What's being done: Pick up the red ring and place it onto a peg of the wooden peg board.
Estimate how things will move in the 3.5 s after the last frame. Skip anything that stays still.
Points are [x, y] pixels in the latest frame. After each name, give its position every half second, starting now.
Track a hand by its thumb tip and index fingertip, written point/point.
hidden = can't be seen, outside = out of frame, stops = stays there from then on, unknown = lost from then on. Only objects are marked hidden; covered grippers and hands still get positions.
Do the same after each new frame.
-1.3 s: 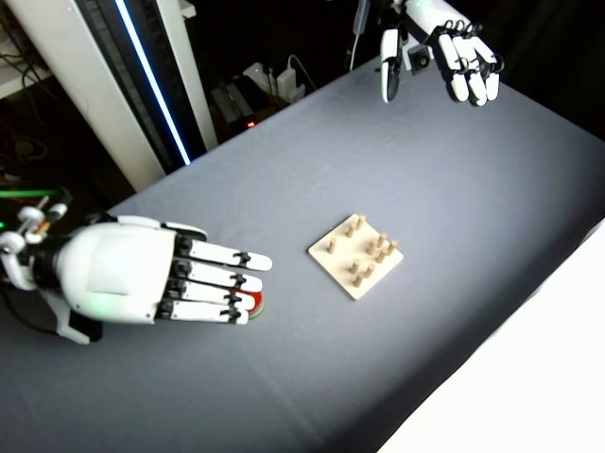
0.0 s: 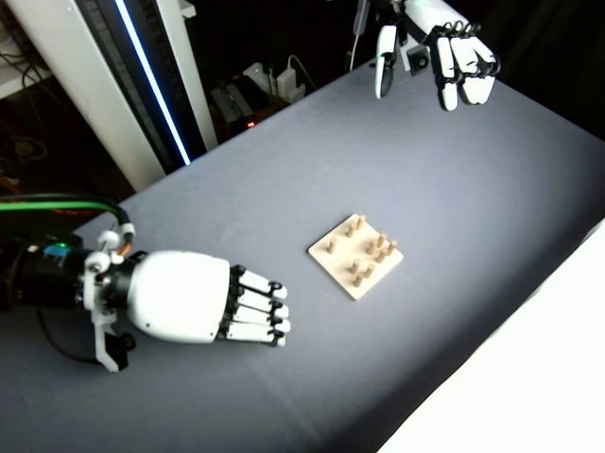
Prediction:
left robot hand: [236, 280]/[285, 293] [237, 289]/[266, 296] [266, 267]/[290, 270] [303, 240]/[326, 240] [317, 236]/[339, 234] [329, 232]/[351, 229] [329, 235]/[354, 229] [322, 198]/[390, 169]

